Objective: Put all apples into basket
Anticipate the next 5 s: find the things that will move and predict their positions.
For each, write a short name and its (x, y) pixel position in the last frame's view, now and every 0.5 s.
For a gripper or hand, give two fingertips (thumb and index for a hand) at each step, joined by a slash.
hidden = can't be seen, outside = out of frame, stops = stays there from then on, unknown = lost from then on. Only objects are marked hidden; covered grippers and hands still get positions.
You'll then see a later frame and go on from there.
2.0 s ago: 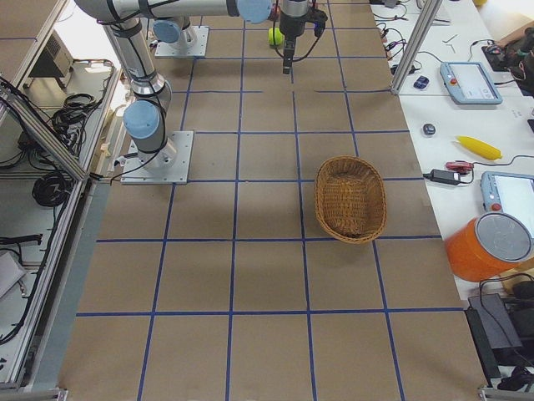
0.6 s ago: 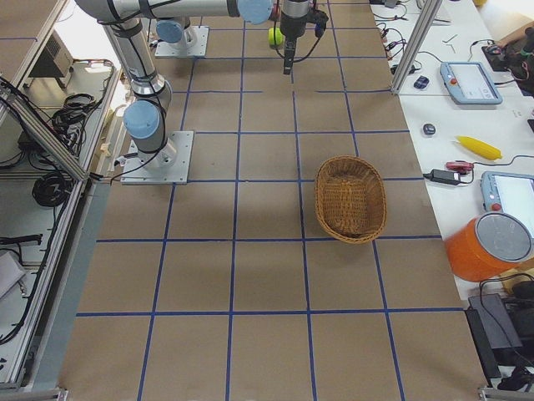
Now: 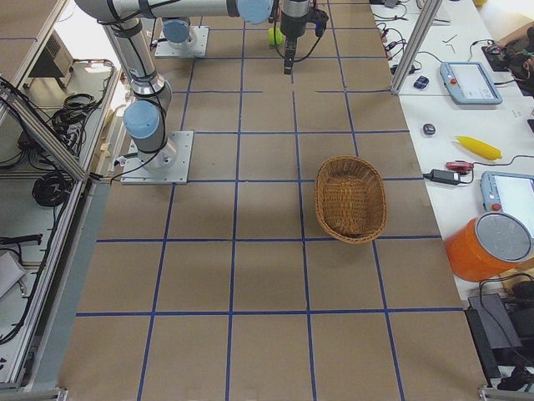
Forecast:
green apple: (276, 37) (277, 37) (280, 36) (284, 35) (288, 39) (290, 57) (292, 75) (294, 87) stops
robot's left gripper: (273, 12)/(272, 22) (272, 26)/(270, 37) (276, 30)/(274, 40) (278, 30)/(277, 39) (286, 32)/(290, 40) (289, 61)/(298, 68) (290, 79)/(299, 86) (291, 65)/(301, 73) (291, 24)/(296, 34) outside/(284, 7) outside/(274, 5)
robot's right gripper: (289, 57)/(287, 74) (290, 57)/(288, 74) (290, 57)/(288, 74) (291, 61)/(289, 78) (290, 61)/(288, 78) (293, 67)/(290, 84) (298, 84)/(294, 101) (305, 88)/(300, 105) (302, 86)/(291, 100) (303, 78)/(290, 89) (305, 77)/(292, 88)

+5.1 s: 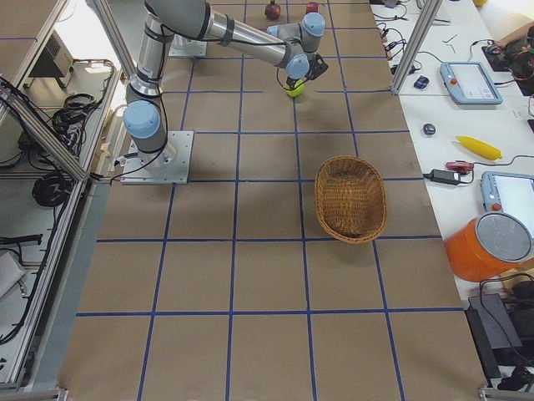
green apple: (295, 88) (299, 87) (304, 87) (309, 91) (323, 133) (337, 174) (348, 207) (348, 215) stops
dark red apple: (273, 12) (274, 12) (275, 12) (276, 14) (283, 38) (289, 62) (295, 81) (295, 84) stops
robot's left gripper: outside/(273, 6) (277, 5)/(270, 14) (277, 9)/(272, 17) (280, 10)/(277, 19) (286, 29)/(287, 37) (290, 58)/(295, 65) (293, 78)/(300, 85) (293, 71)/(301, 79) (299, 36)/(304, 46) (308, 1)/(306, 11) outside/(311, 2)
robot's right gripper: (305, 78)/(292, 88) (301, 82)/(288, 92) (299, 85)/(289, 92) (314, 88)/(304, 97) (332, 125)/(326, 138) (339, 173)/(336, 187) (347, 207)/(347, 222) (347, 211)/(347, 227) (345, 185)/(345, 205) (335, 105)/(333, 122) (317, 72)/(315, 88)

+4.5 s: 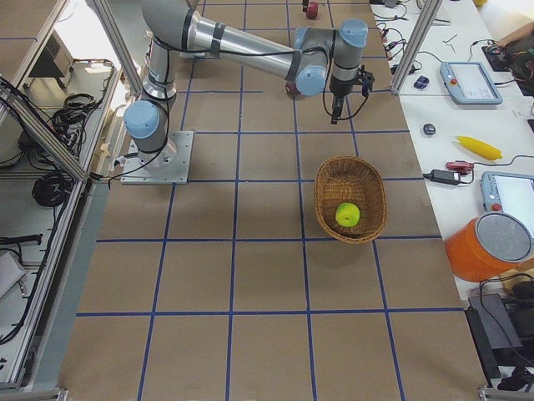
dark red apple: (295, 86) (295, 86) (295, 86) (294, 86) (294, 87) (294, 88) (306, 97) (318, 108) (326, 141) (335, 174) (340, 187)
red-yellow apple: (311, 10) hidden hidden hidden hidden hidden hidden hidden hidden (288, 88) (288, 88)
robot's left gripper: (307, 2)/(306, 12) outside/(311, 2) outside/(311, 8) (314, 4)/(310, 13) (312, 7)/(309, 14) (302, 13)/(301, 19) (294, 28)/(296, 35) (291, 47)/(296, 55) (283, 75)/(291, 83) (287, 79)/(296, 87) (289, 59)/(298, 68)
robot's right gripper: (336, 107)/(334, 125) (318, 73)/(316, 89) (305, 69)/(308, 83) (298, 77)/(303, 91) (295, 76)/(299, 90) (291, 79)/(295, 92) (297, 87)/(301, 98) (320, 104)/(321, 117) (332, 147)/(334, 163) (337, 173)/(340, 189) (343, 181)/(346, 197)

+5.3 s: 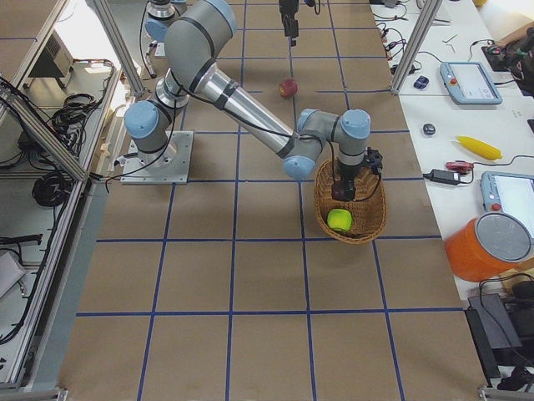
red-yellow apple: (288, 88) (288, 88) (288, 88) (288, 88) (288, 88) (288, 88) (288, 88) (289, 88) (301, 89) (313, 90) (324, 113)
robot's left gripper: (288, 32)/(293, 41) outside/(278, 2) outside outside stops
robot's right gripper: (344, 185)/(347, 201) (345, 182)/(349, 202) (336, 126)/(341, 144) (312, 83)/(318, 97) (299, 76)/(306, 89) (288, 74)/(295, 86) (281, 79)/(288, 91) (283, 79)/(290, 91) (288, 83)/(295, 95) (307, 84)/(312, 95) (345, 114)/(345, 129)

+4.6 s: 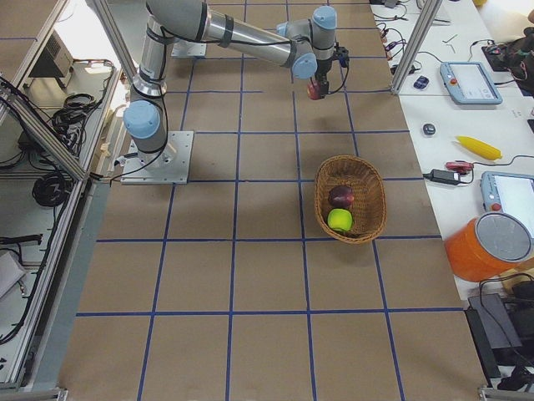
red-yellow apple: (316, 90) (327, 121) (337, 151) (350, 175) (358, 183) (360, 184) stops
human hand: outside outside outside (475, 32)/(467, 28) (472, 28)/(465, 23) (474, 28)/(466, 23) (476, 27)/(467, 23) (483, 25)/(475, 20) (492, 22)/(486, 15) (500, 22)/(495, 14) (502, 26)/(498, 20)
robot's right gripper: (317, 86)/(321, 98) (349, 128)/(348, 143) (351, 163)/(349, 178) (350, 167)/(348, 183) (349, 158)/(346, 176) (319, 105)/(317, 123) (292, 78)/(290, 94) (287, 63)/(285, 79) (284, 59)/(282, 75) (283, 56)/(280, 72) (280, 54)/(278, 70)

